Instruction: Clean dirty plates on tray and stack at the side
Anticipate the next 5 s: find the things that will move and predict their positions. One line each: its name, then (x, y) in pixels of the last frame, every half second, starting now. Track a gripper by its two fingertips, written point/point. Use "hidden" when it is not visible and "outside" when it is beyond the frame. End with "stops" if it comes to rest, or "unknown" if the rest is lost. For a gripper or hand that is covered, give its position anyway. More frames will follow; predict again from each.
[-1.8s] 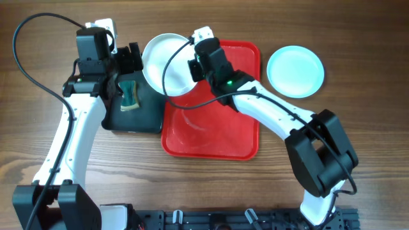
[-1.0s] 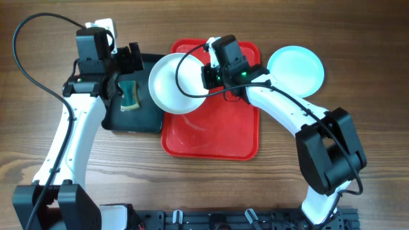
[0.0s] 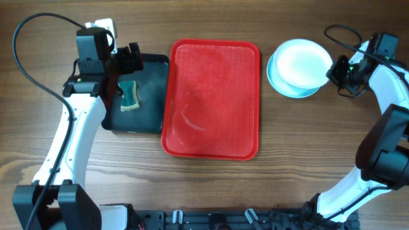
white plate: (303, 63) (297, 65) (296, 70) stops
robot's right gripper: (328, 76)/(328, 76) (323, 76)/(323, 76) (319, 74)/(324, 78) (302, 62)/(322, 73) (274, 74)/(297, 80) (268, 77)/(295, 82) (272, 63)/(291, 84) (272, 62)/(291, 84) (272, 62)/(291, 84) (279, 42)/(300, 65) (343, 21)/(362, 46)

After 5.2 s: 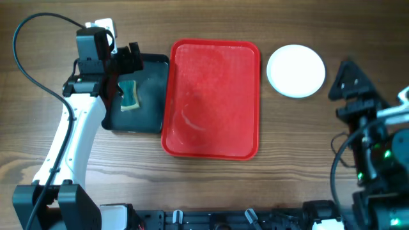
robot's left gripper: (104, 52)/(137, 49) (104, 52)/(137, 49) (104, 52)/(137, 49) (104, 52)/(137, 49) (104, 52)/(137, 49) (104, 52)/(137, 49) (104, 52)/(137, 49) (104, 52)/(137, 49) (104, 52)/(137, 49) (105, 59)/(139, 56) (56, 88)/(107, 86)
robot's right gripper: (345, 59)/(363, 79) (351, 92)/(380, 96) (307, 110)/(342, 108) (289, 118)/(322, 115) stops

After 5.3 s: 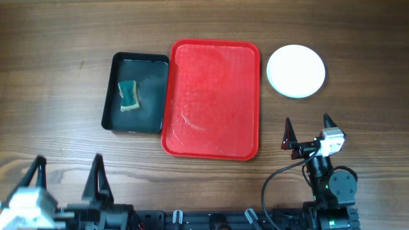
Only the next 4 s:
robot's left gripper: (44, 149)/(98, 148) (49, 184)/(101, 184) (59, 125)/(104, 126) (86, 112)/(119, 113) (85, 112)/(117, 116) (102, 114)/(131, 113) (108, 123)/(138, 118) stops

